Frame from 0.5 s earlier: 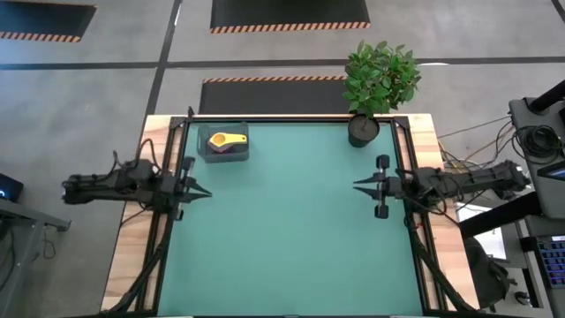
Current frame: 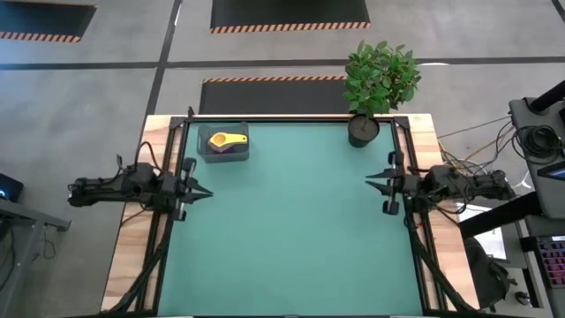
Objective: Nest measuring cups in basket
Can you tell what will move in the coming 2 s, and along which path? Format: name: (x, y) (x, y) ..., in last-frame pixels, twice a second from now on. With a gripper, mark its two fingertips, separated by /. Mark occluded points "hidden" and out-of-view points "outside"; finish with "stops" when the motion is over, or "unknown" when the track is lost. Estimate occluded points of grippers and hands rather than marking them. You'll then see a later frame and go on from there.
robot's right gripper: (366, 182)/(366, 179) (361, 186)/(361, 184) (355, 189)/(355, 186) stops

